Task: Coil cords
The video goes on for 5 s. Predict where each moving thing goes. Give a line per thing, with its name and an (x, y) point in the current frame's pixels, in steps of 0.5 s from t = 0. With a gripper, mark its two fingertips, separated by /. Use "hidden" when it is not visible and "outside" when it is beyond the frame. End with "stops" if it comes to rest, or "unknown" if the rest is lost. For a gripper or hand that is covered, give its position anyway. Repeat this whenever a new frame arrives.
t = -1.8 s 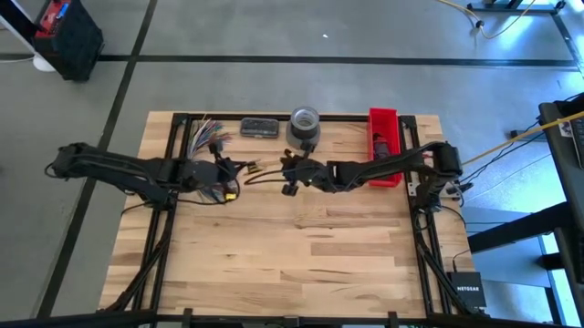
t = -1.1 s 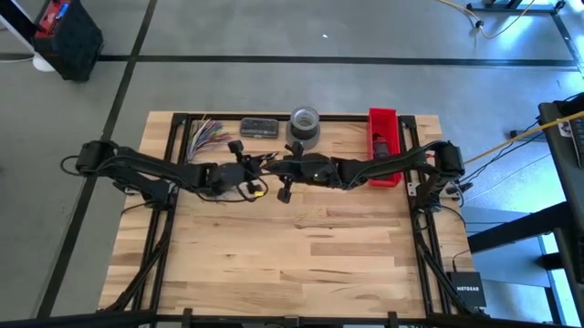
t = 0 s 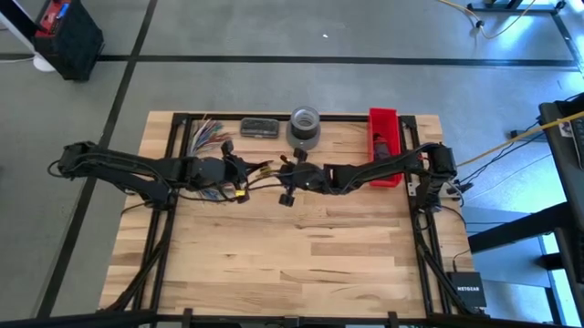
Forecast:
robot's right gripper: (273, 173)/(274, 170) (258, 197)/(259, 186) (256, 209)/(254, 199) (255, 206)/(254, 195) (253, 202)/(253, 197) (250, 201)/(250, 201) (256, 184)/(256, 184) (261, 188)/(262, 185) (250, 206)/(249, 196) (249, 209)/(247, 199) (249, 198)/(249, 197)

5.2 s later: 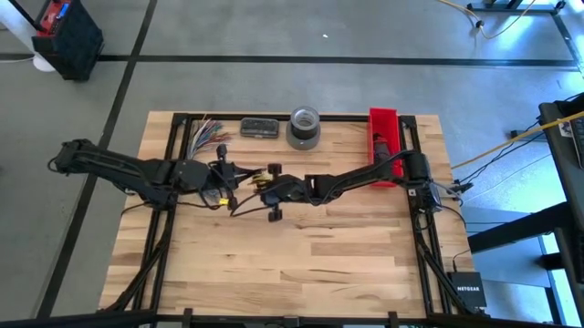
thin black cord with yellow tag: (259, 177) (251, 179) (251, 179) (255, 177) (262, 167) (274, 164) (274, 167) (269, 169) stops
robot's left gripper: (255, 173)/(255, 173) (247, 173)/(247, 173) (247, 173)/(247, 173) (251, 172)/(251, 172) (257, 160)/(257, 160) (268, 158)/(268, 158) (274, 166)/(274, 166) (264, 168)/(264, 168) stops
robot's right gripper: (254, 192)/(254, 191) (265, 180)/(265, 180) (272, 173)/(272, 173) (274, 171)/(274, 170) (270, 178)/(270, 177) (263, 181)/(263, 181) (262, 180)/(262, 179) (271, 170)/(271, 170) (276, 173)/(277, 170) (275, 185)/(275, 176) (258, 185)/(258, 177)

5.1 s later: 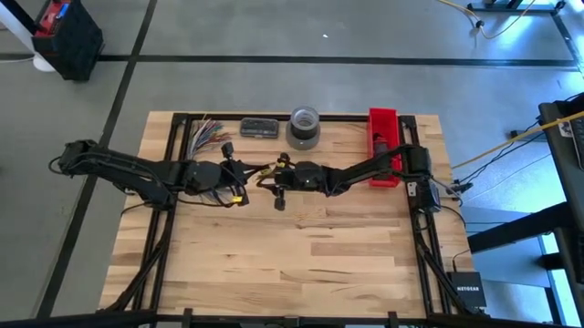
thin black cord with yellow tag: (266, 171) (266, 171) (256, 169) (259, 165) (265, 164) (274, 166) (279, 168) (277, 170) (274, 174) stops
robot's left gripper: (262, 168)/(262, 168) (262, 168)/(262, 168) (249, 166)/(249, 166) (249, 160)/(249, 160) (260, 154)/(260, 154) (272, 162)/(272, 162) (275, 165)/(275, 165) (271, 168)/(271, 168) (270, 169)/(270, 169) stops
robot's right gripper: (257, 184)/(258, 177) (260, 179)/(260, 179) (276, 164)/(276, 164) (284, 160)/(284, 160) (273, 174)/(273, 174) (268, 176)/(268, 176) (268, 178)/(268, 178) (270, 176)/(270, 176) (273, 177)/(274, 174) (289, 171)/(291, 163) (285, 187)/(286, 178)

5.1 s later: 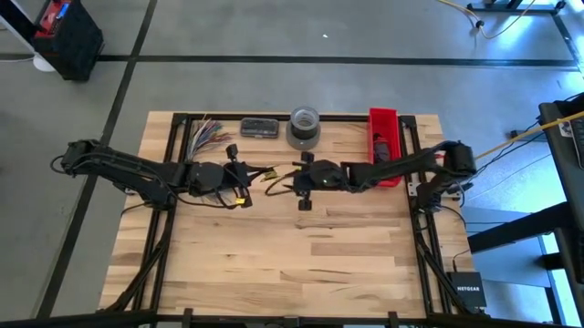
robot's right gripper: (283, 187)/(283, 179) (281, 188)/(281, 180) (284, 190)/(285, 182) (282, 192)/(282, 184) (283, 189)/(283, 183) (291, 174)/(291, 173) (278, 183)/(278, 183) (268, 183)/(268, 182) (269, 181)/(269, 181) (273, 175)/(274, 174) (284, 183)/(286, 173)

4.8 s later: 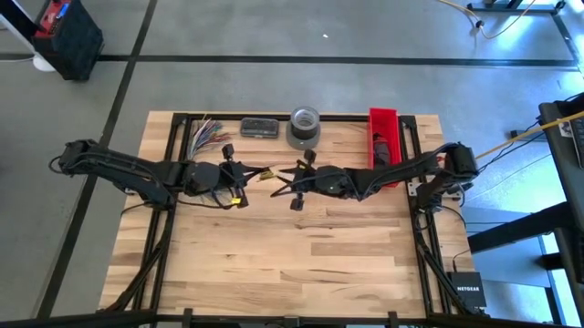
robot's right gripper: (277, 178)/(279, 172) (277, 189)/(277, 179) (272, 190)/(272, 182) (279, 174)/(279, 174) (284, 173)/(284, 173) (279, 173)/(279, 173) (273, 175)/(273, 174) (263, 177)/(263, 177) (260, 181)/(260, 181) (266, 178)/(266, 177) (273, 180)/(275, 172)

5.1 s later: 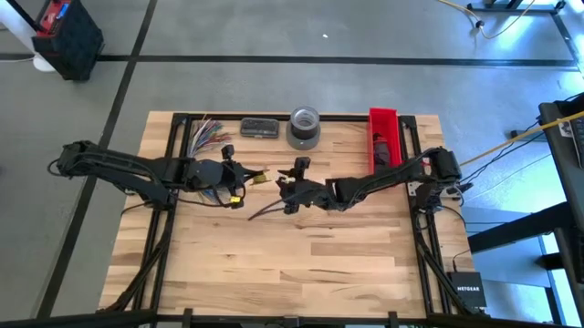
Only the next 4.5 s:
thin black cord with yellow tag: (260, 178) (260, 177) (260, 177) (259, 176) (255, 175) (255, 176) (261, 169) (271, 168) (266, 171) (258, 173)
robot's left gripper: (259, 173)/(259, 173) (260, 171)/(260, 171) (260, 172)/(260, 172) (260, 172)/(260, 172) (252, 170)/(252, 170) (252, 171)/(252, 171) (256, 163)/(256, 163) (268, 163)/(268, 163) (267, 167)/(267, 167) (256, 170)/(256, 170)
robot's right gripper: (276, 180)/(278, 171) (261, 196)/(261, 185) (252, 195)/(252, 186) (253, 192)/(253, 191) (275, 172)/(275, 172) (282, 170)/(282, 170) (274, 179)/(274, 178) (262, 181)/(262, 181) (262, 179)/(262, 179) (266, 174)/(266, 174)

